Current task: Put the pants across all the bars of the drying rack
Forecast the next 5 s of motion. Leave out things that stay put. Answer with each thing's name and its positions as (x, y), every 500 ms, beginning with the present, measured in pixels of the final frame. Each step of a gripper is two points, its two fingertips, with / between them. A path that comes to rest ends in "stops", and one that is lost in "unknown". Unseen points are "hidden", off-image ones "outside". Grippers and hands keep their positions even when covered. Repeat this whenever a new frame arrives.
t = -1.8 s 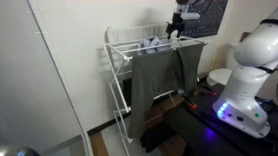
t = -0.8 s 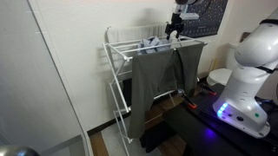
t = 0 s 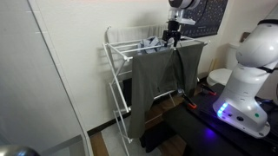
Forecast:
olive green pants: (162, 78) (162, 78) (162, 78) (163, 78) (163, 78) (163, 77) (164, 74) (165, 69) (168, 64) (167, 56) (166, 47)
gripper: (175, 48)/(167, 49) (176, 55)/(167, 55) (179, 58)/(171, 59) (178, 60)/(175, 60) (175, 59)/(174, 59) (170, 55)/(169, 55) (169, 48)/(168, 48) (167, 36)/(166, 35) (165, 25)/(164, 25) (164, 14)/(163, 14) outside

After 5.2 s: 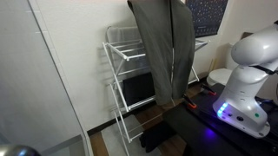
olive green pants: (165, 44) (169, 42) (169, 43) (168, 46) (166, 46) (164, 45) (163, 42) (161, 44) (157, 54) (155, 57) (155, 60)
gripper: outside outside outside (157, 3)/(156, 2) (152, 5)/(151, 5) outside outside outside (140, 16)/(139, 15) (144, 21)/(143, 21) (151, 28)/(150, 28)

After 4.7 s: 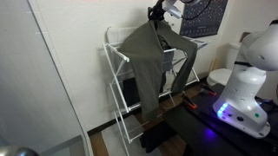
olive green pants: (155, 58) (155, 61) (157, 61) (159, 63) (161, 65) (161, 67) (160, 68) (159, 69) (159, 70) stops
gripper: (148, 25)/(147, 24) (155, 30)/(154, 29) (161, 30)/(160, 29) (168, 33)/(167, 33) (171, 41)/(170, 40) (170, 42)/(165, 40) (161, 27)/(150, 20) (156, 23)/(146, 18) (162, 36)/(152, 34) (163, 42)/(156, 42) (161, 42)/(159, 42)

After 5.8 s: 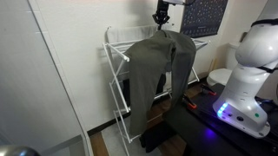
gripper: (159, 31)/(158, 31) (168, 32)/(162, 31) (168, 36)/(166, 36) (166, 35)/(166, 35) (161, 24)/(160, 24) (163, 29)/(158, 29) (160, 37)/(150, 36) (156, 39)/(146, 38) (159, 37)/(149, 37) (162, 38)/(156, 39) (160, 38)/(159, 38)

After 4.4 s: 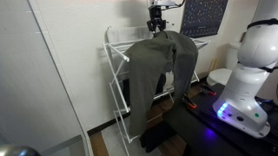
olive green pants: (160, 71) (161, 71) (160, 70) (158, 65) (157, 58) (156, 53) (158, 51) (161, 51) (163, 53) (165, 54) (170, 55)
gripper: (162, 38)/(155, 39) (160, 38)/(159, 38) (159, 34)/(158, 34) (155, 23)/(155, 23) (150, 15)/(150, 15) (148, 7)/(147, 7) (148, 2)/(147, 2) outside outside (158, 6)/(157, 6) (161, 9)/(160, 9)

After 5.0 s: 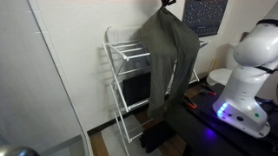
olive green pants: (170, 55) (172, 57) (174, 58) (175, 60) (177, 61) stops
gripper: (161, 9)/(160, 9) (160, 10)/(159, 9) (160, 15)/(160, 15) (162, 22)/(161, 22) (163, 27)/(163, 27) (164, 33)/(163, 33) (165, 31)/(159, 29) (162, 19)/(152, 15) (160, 29)/(150, 26) (155, 33)/(149, 32) (151, 32)/(151, 32)

